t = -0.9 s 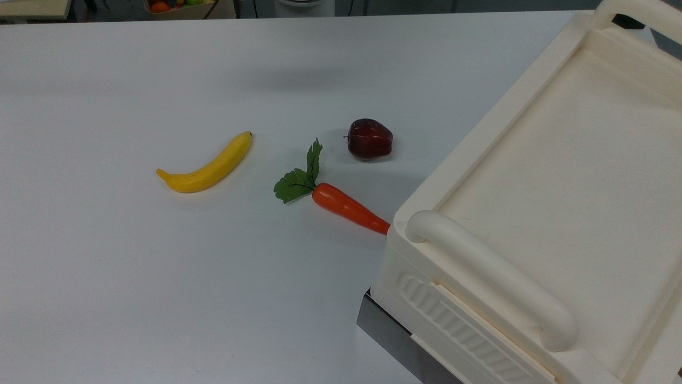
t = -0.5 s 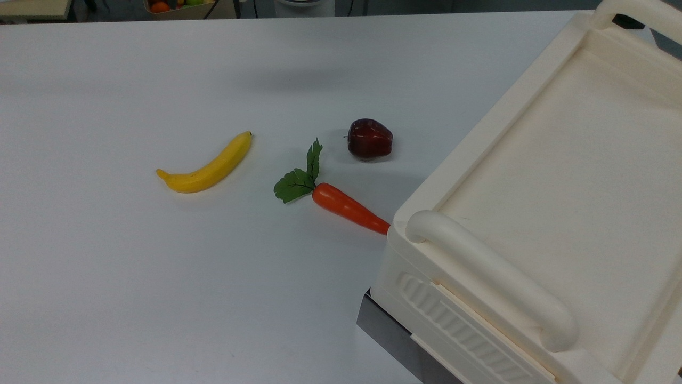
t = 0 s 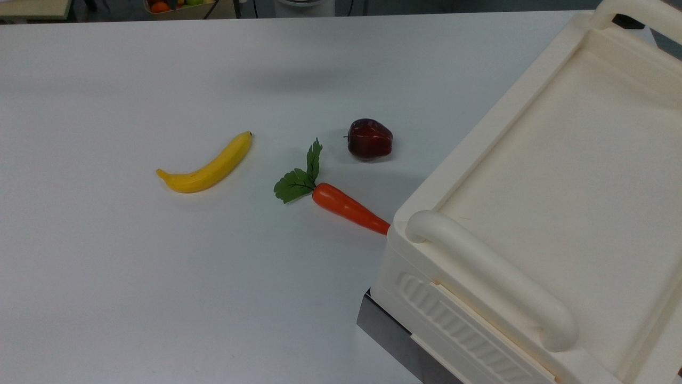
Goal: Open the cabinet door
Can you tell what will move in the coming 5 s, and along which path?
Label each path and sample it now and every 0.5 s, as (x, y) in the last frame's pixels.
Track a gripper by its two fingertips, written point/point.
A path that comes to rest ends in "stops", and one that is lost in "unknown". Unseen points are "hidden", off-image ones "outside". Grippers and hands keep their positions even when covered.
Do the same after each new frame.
gripper: (177, 5)/(237, 11) (193, 22)/(253, 25) (259, 75)/(321, 66) (344, 85)/(399, 58) (417, 90)/(465, 58) (479, 106)/(523, 70) (495, 106)/(527, 80) (508, 99)/(521, 88) (512, 94)/(519, 88) (493, 82)/(499, 76) (451, 70)/(468, 57)

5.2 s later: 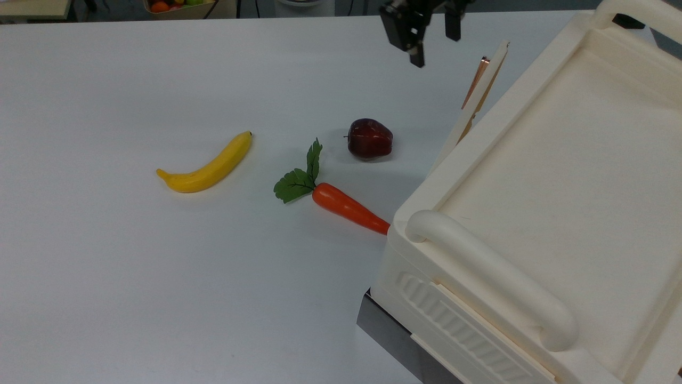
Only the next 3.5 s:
cream cabinet door with copper handle: (452, 140) (448, 138) (444, 138) (441, 137) (430, 135) (396, 136) (351, 146) (320, 165)
gripper: (423, 61)/(454, 37) (397, 21)/outside (466, 23)/outside (503, 51)/(547, 13) (494, 59)/(538, 21) (423, 43)/(473, 8) (329, 53)/(386, 27) (277, 47)/(339, 29)

